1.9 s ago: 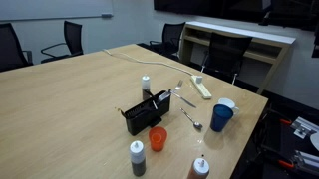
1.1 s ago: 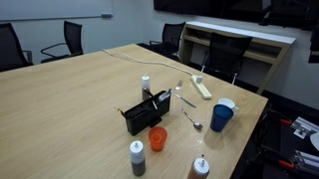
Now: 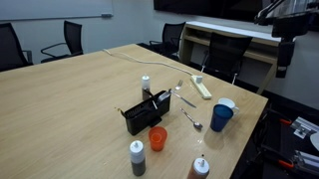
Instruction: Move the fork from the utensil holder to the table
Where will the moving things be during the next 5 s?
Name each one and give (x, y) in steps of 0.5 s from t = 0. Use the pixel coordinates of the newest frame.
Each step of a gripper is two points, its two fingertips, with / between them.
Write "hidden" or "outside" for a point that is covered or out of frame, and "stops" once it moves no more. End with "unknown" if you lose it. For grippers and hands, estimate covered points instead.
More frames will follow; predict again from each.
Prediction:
gripper: (279, 69)/(279, 76) (252, 79)/(249, 85) (214, 90)/(208, 93) (203, 93)/(197, 96) (202, 93)/(195, 96) (187, 94)/(179, 96) (175, 96)/(166, 97) (171, 96)/(162, 96) (168, 95)/(159, 95) stops

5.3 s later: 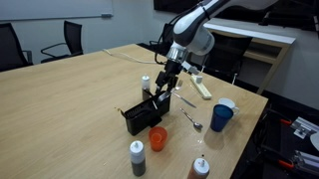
silver fork: (155, 104) (155, 104) (155, 104) (155, 104) (152, 103) (150, 100) (148, 97) (149, 95) (153, 93) (164, 92) (179, 99)
black utensil holder: (148, 113) (148, 113) (148, 113) (148, 113) (148, 113) (147, 112) (147, 111) (147, 111) (147, 111) (148, 112) (156, 116)
silver fork: (169, 94) (169, 94) (169, 94) (169, 94) (170, 95) (170, 95) (171, 96) (172, 97) (172, 97) (174, 100) (184, 114)
gripper: (167, 95)/(158, 95) (167, 96)/(158, 96) (166, 97)/(159, 97) (163, 98)/(161, 98) (158, 97)/(158, 97) (157, 94)/(156, 94) (153, 88)/(153, 88) (155, 87)/(154, 87) (158, 84)/(158, 84) (168, 84)/(167, 84) (184, 91)/(184, 91)

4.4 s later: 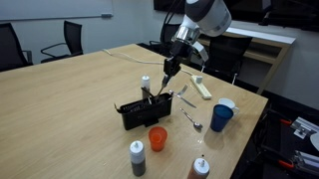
silver fork: (160, 91) (176, 98) (191, 106) (208, 117) (224, 127) (225, 132) (216, 133) (206, 135) (203, 136) stops
black utensil holder: (147, 111) (154, 115) (159, 117) stops
silver fork: (172, 97) (182, 111) (188, 120) stops
blue plastic cup: (221, 118) (221, 118) (221, 118) (221, 118) (221, 118) hidden hidden hidden (214, 112) stops
gripper: (165, 83)/(165, 83) (179, 89)/(179, 89) (195, 93)/(195, 93) (209, 108)/(209, 108) (225, 121)/(225, 122) (243, 129)/(243, 129) (234, 122)/(234, 123) (213, 126)/(213, 126) (208, 126)/(207, 127) (208, 131)/(206, 140) (205, 127)/(200, 143)

